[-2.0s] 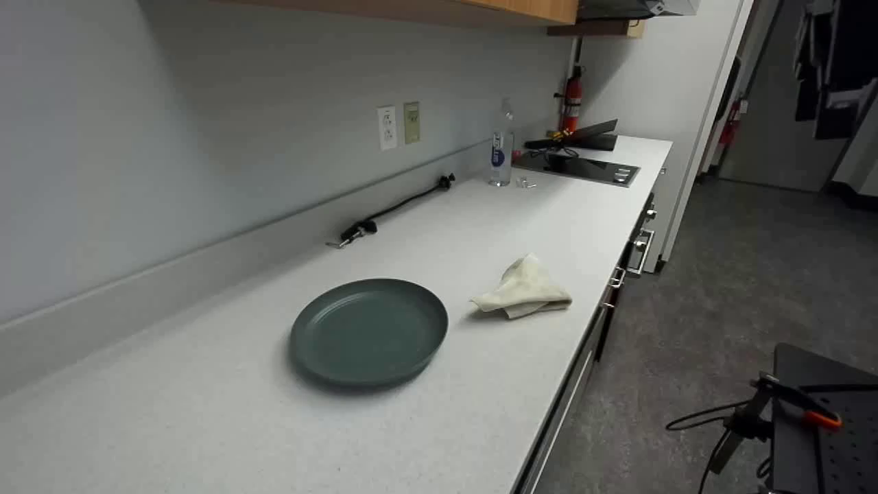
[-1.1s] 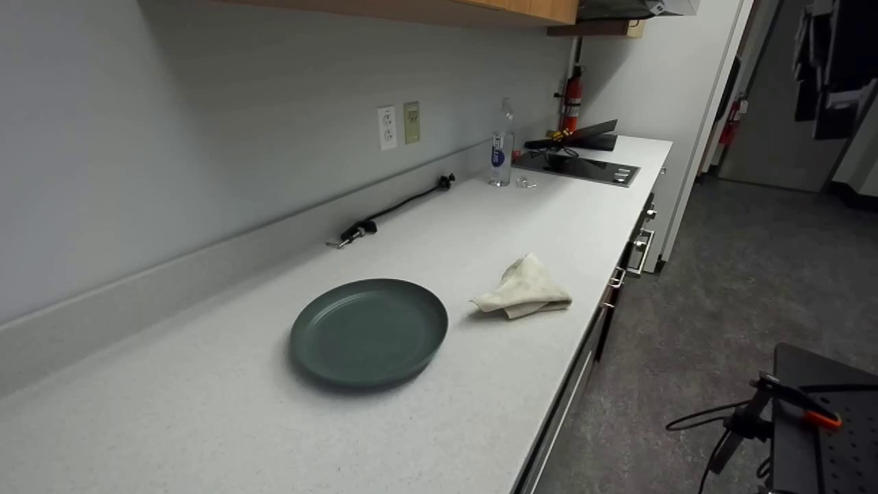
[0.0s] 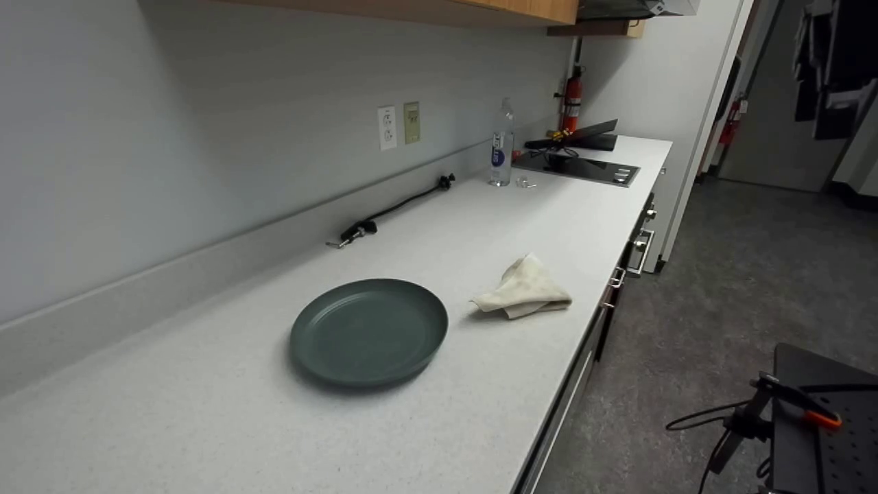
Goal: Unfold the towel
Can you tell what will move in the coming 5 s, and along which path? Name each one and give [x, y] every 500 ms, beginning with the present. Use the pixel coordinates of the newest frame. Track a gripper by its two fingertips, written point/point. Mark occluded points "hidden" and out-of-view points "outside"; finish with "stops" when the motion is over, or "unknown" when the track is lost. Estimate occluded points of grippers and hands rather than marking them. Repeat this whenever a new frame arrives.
gripper: [809, 116]/[829, 134] [809, 116]/[829, 134] [808, 114]/[826, 132] [770, 114]/[781, 133] [682, 139]/[683, 161] [643, 163]/[639, 188] [645, 164]/[639, 188] [603, 180]/[590, 200] [555, 199]/[539, 217] [522, 233]/[507, 253] [513, 252]/[497, 273]

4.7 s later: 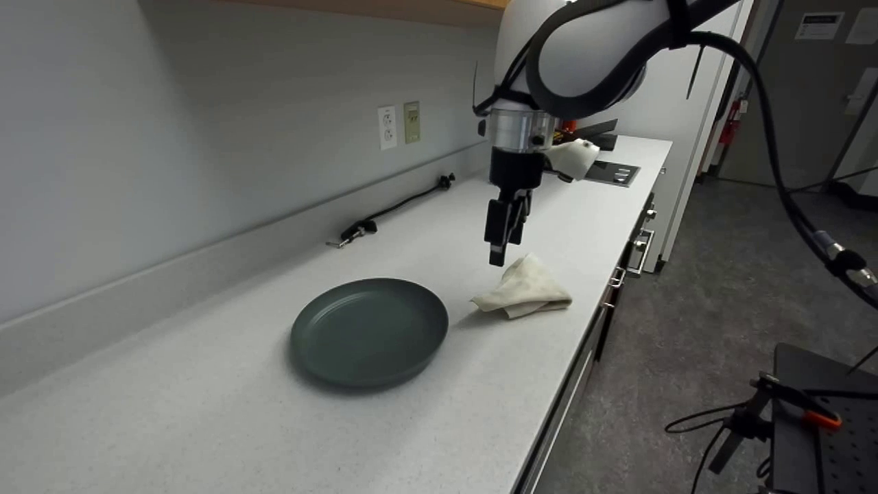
gripper: [514, 243]/[498, 264] [513, 250]/[497, 272] [515, 261]/[496, 283] [501, 275]/[479, 297] [491, 290]/[468, 313] [491, 299]/[468, 322] [492, 296]/[472, 314] [498, 295]/[472, 320] [507, 297]/[486, 322] [503, 307]/[495, 316] [495, 292]/[493, 294]

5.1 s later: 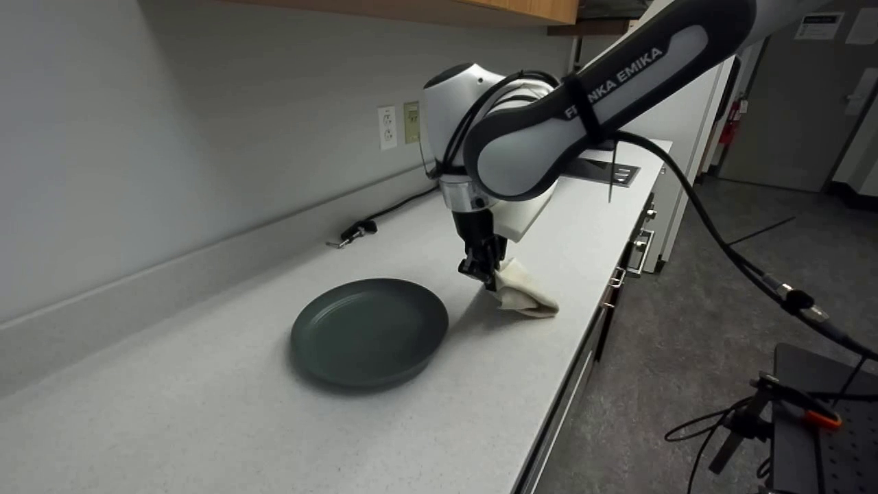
cream towel: [520, 291] [507, 259] [496, 262] [488, 312] [488, 312] [488, 312] [488, 312] [488, 312] [488, 312] [486, 314] [484, 318]
gripper: [494, 286]/[493, 288] [492, 219]/[491, 221] [486, 199]/[483, 204] [492, 182]/[478, 209] [500, 203]/[483, 237] [514, 241]/[501, 272] [515, 271]/[508, 298] [522, 282]/[518, 303] [519, 296]/[518, 299] [506, 295]/[506, 295] [497, 327]/[497, 328]

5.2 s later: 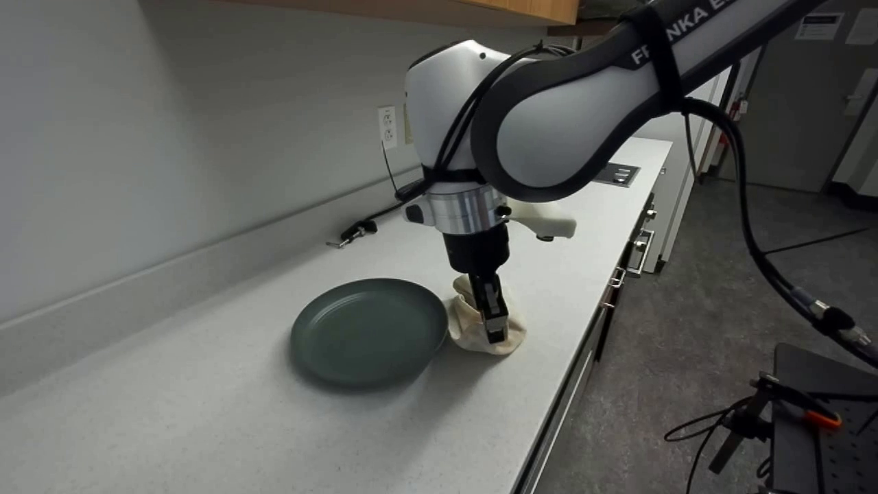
cream towel: [484, 320] [484, 325] [484, 328] [484, 328] [484, 328] [483, 328] [481, 326] [485, 315] [497, 316] [510, 329] [518, 336]
gripper: [496, 337]/[496, 338] [483, 329]/[494, 351] [479, 305]/[492, 337] [482, 303]/[482, 328] [475, 316]/[470, 332] [466, 314]/[464, 317] [460, 300]/[460, 300] [495, 270]/[494, 271] [533, 275]/[533, 275] [568, 308]/[567, 309] [581, 338]/[581, 339]

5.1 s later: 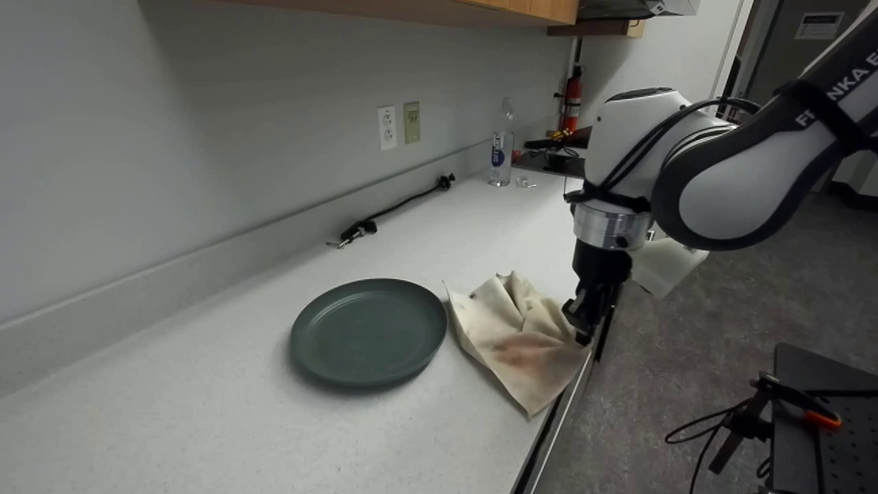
gripper: [584, 341]/[583, 342] [590, 339]/[575, 355] [594, 336]/[580, 367] [609, 304]/[599, 338] [614, 297]/[605, 330] [595, 290]/[582, 323] [575, 266]/[562, 296] [551, 282]/[544, 300] [536, 296]/[535, 297] [530, 305]/[530, 305] [531, 290]/[531, 290]

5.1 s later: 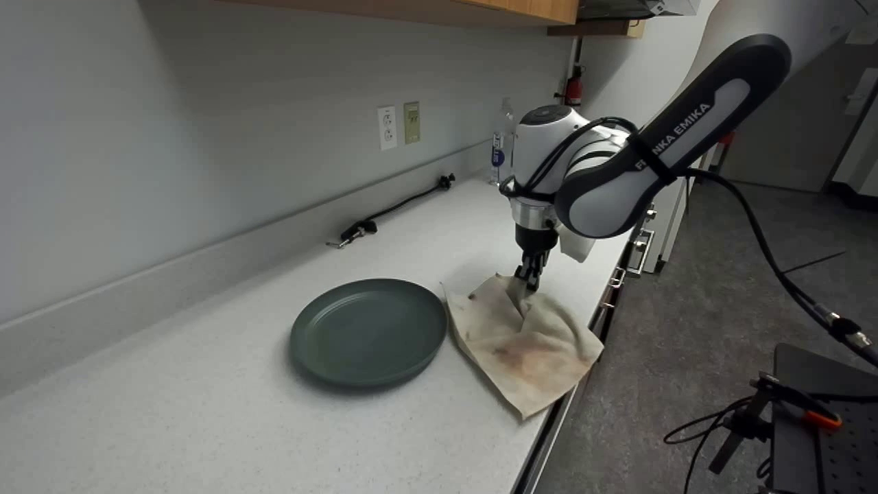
cream towel: [523, 340] [523, 340] [523, 340] [523, 340] [523, 340] [523, 340] [523, 339] [523, 332] [521, 323] [517, 316] [514, 309]
gripper: [532, 287]/[532, 287] [533, 281]/[533, 281] [519, 261]/[519, 261] [513, 285]/[512, 285] [514, 293]/[514, 293] [503, 288]/[502, 288] [502, 293]/[502, 294] [513, 280]/[513, 281] [516, 269]/[516, 269] [505, 263]/[505, 263] [488, 259]/[487, 259]

